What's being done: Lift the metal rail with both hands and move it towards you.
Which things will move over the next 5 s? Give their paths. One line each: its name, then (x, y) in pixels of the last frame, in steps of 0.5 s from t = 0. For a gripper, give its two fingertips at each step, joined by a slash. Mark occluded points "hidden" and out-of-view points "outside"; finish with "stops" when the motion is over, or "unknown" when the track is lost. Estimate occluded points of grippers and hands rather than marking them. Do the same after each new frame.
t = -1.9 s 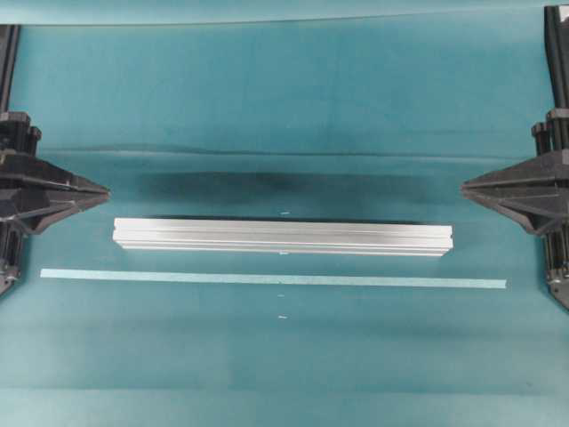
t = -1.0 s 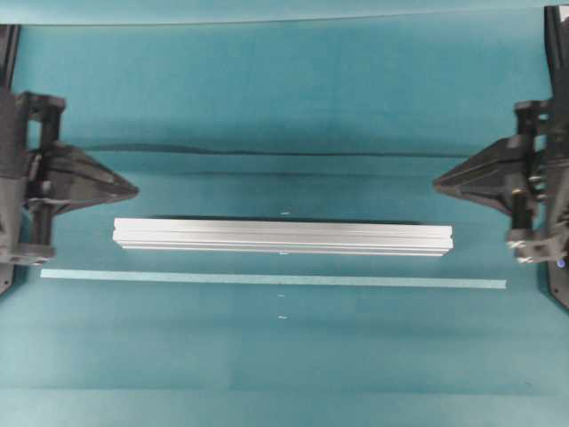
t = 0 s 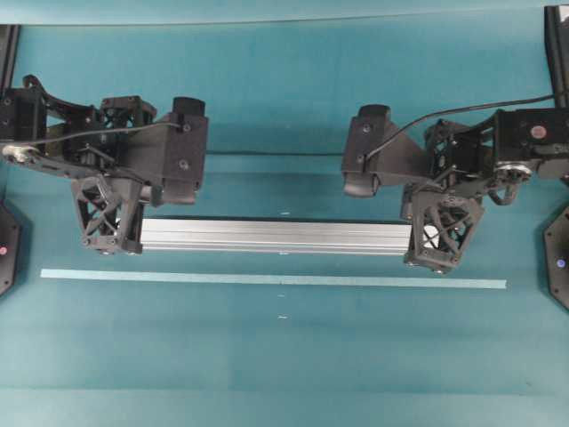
silver metal rail: (283, 237) (283, 237) (283, 237) (283, 237) (283, 237) (283, 237) (283, 237) (283, 237) (282, 236) (284, 225) (286, 204)
robot's left gripper: (188, 201)/(188, 201) (184, 194)/(181, 222) (189, 182)/(179, 247) (195, 196)/(186, 256) (201, 201)/(195, 258) (201, 205)/(198, 261) (203, 211)/(200, 256) (202, 230)/(201, 248) (202, 230)/(201, 249) (200, 221)/(199, 240) (195, 197)/(194, 219)
robot's right gripper: (400, 224)/(400, 223) (395, 254)/(396, 200) (392, 261)/(388, 202) (386, 266)/(383, 209) (381, 270)/(379, 217) (380, 273)/(379, 221) (380, 268)/(379, 224) (383, 258)/(383, 237) (382, 259)/(381, 237) (384, 248)/(384, 226) (400, 229)/(399, 204)

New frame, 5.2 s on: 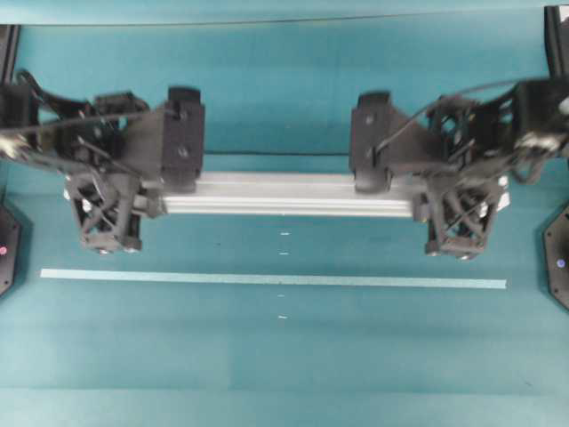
silver metal rail: (286, 194) (289, 166) (291, 150) (290, 153) (294, 181) (294, 212) (289, 232) (285, 252) (283, 258) stops
robot's left gripper: (190, 185)/(188, 208) (178, 156)/(176, 183) (180, 141)/(177, 171) (181, 144)/(178, 174) (199, 174)/(196, 200) (204, 204)/(202, 227) (205, 225)/(204, 245) (207, 247)/(206, 266) (206, 252)/(205, 271) (207, 255)/(206, 273) (210, 256)/(208, 274)
robot's right gripper: (406, 220)/(406, 194) (430, 199)/(432, 169) (432, 187)/(434, 154) (431, 189)/(434, 156) (427, 217)/(430, 188) (401, 240)/(404, 215) (384, 257)/(387, 234) (378, 274)/(380, 252) (375, 278)/(377, 256) stops

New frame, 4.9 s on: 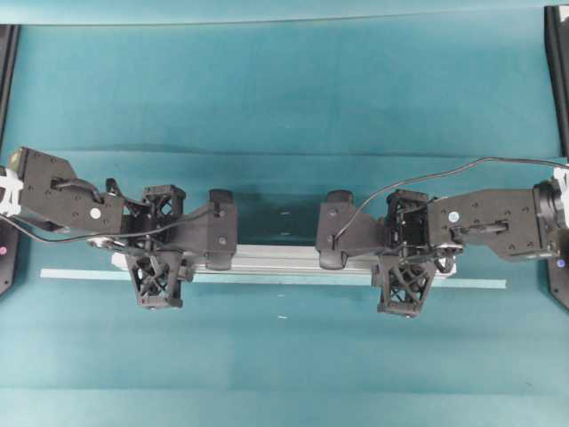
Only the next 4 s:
robot's left gripper: (210, 255)/(208, 274) (209, 256)/(208, 275) (208, 256)/(207, 274) (209, 239)/(205, 293) (213, 239)/(209, 295) (208, 230)/(199, 288) (218, 206)/(209, 273) (212, 186)/(202, 261) (183, 163)/(174, 244)
robot's right gripper: (375, 280)/(377, 258) (373, 279)/(375, 258) (371, 279)/(373, 258) (363, 291)/(370, 244) (364, 295)/(371, 243) (364, 282)/(372, 228) (368, 261)/(374, 200) (383, 247)/(386, 179) (418, 237)/(418, 166)

